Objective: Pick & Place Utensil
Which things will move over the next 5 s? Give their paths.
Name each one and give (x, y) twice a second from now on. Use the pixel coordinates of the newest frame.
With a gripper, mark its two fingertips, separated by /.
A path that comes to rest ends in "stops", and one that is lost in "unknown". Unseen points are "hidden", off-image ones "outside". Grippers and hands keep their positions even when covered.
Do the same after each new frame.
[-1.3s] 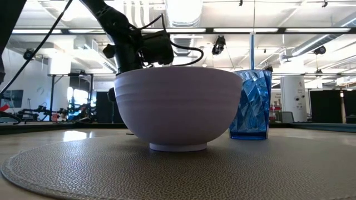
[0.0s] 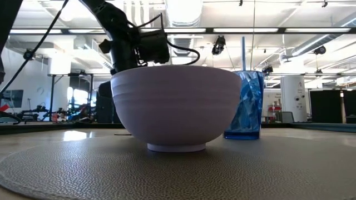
robot's left gripper: (140, 132)/(140, 132) (149, 120)/(149, 120) (163, 108)/(158, 110) (167, 103)/(158, 106) (162, 106)/(153, 109) (180, 86)/(173, 87) (184, 76)/(178, 73) (195, 90)/(192, 85) (197, 114)/(195, 109) (201, 126)/(199, 122) (206, 124)/(203, 119)
robot's right gripper: outside outside outside outside outside (242, 4)/(241, 6) (247, 3)/(245, 4) outside (261, 2)/(258, 4) stops

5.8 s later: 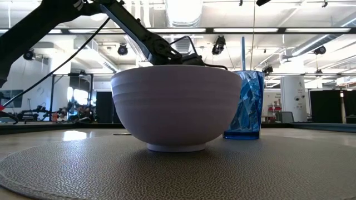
metal fork: (145, 134) (145, 134) (145, 134) (147, 134) (148, 134) (146, 133) (143, 133) (140, 132) (132, 132) (122, 133) (116, 133)
lavender bowl: (176, 107) (176, 106) (175, 106) (175, 106) (175, 106) (173, 106) (171, 106) (168, 107) (165, 107) (161, 107) (157, 108)
blue cup with straw: (243, 105) (244, 105) (244, 104) (244, 104) (244, 104) (239, 105) (233, 105) (227, 105) (222, 106) (216, 106) (212, 107)
round gray placemat: (184, 168) (183, 169) (181, 169) (181, 169) (181, 169) (180, 169) (177, 169) (175, 169) (171, 168) (167, 166) (163, 164)
robot's left gripper: (202, 129)/(199, 124) (199, 135)/(196, 130) (200, 131)/(197, 125) (199, 131)/(196, 126) (198, 129)/(198, 129) (188, 133)/(188, 133) (167, 134)/(167, 134) (150, 137)/(150, 137) (144, 132)/(144, 132) (126, 130)/(126, 130) (113, 135)/(113, 135)

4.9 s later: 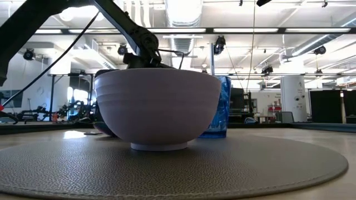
lavender bowl: (158, 108) (151, 109) stops
round gray placemat: (164, 165) (157, 161) stops
robot's left gripper: (112, 136)/(112, 136) (119, 127)/(119, 127) (116, 116)/(116, 116) (130, 109)/(130, 109) (123, 113)/(115, 114) (118, 123)/(110, 124) (117, 133)/(108, 135) (114, 136)/(112, 136) (113, 134)/(112, 134) (113, 131)/(113, 131) (110, 120)/(110, 120)

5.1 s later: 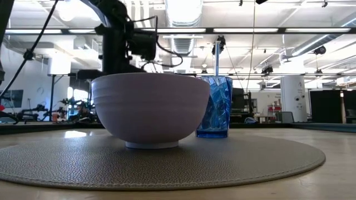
metal fork: hidden hidden (133, 52) (134, 44) (140, 59) (137, 73) (135, 84) (136, 89) hidden hidden hidden
robot's left gripper: (111, 114)/(111, 114) (114, 82)/(113, 82) (115, 56)/(115, 56) (113, 46)/(113, 46) (113, 58)/(113, 58) (107, 73)/(107, 73) (113, 79)/(113, 79) (120, 80)/(120, 80) (132, 76)/(132, 77) (129, 80)/(129, 81) (131, 81)/(130, 81)

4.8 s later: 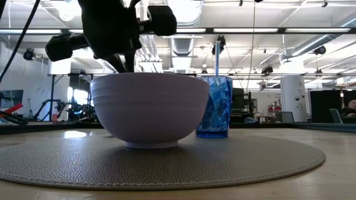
robot's left gripper: (130, 80)/(129, 81) (132, 81)/(131, 81) (137, 80)/(128, 82) (138, 74)/(129, 77) (124, 70)/(114, 73) (119, 64)/(109, 67) (118, 39)/(111, 43) (126, 24)/(125, 25) (133, 57)/(135, 57) (122, 82)/(126, 81) (97, 107)/(101, 102)

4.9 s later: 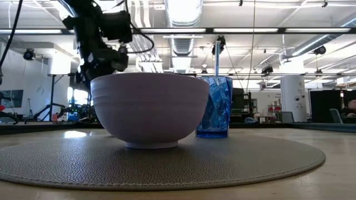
robot's left gripper: (102, 104)/(106, 101) (99, 111)/(105, 103) (105, 119)/(115, 109) (98, 122)/(109, 112) (106, 129)/(117, 120) (109, 132)/(117, 125) (111, 129)/(119, 123) (115, 127)/(121, 123) (120, 128)/(121, 127) (120, 130)/(120, 130) (121, 125)/(121, 125)

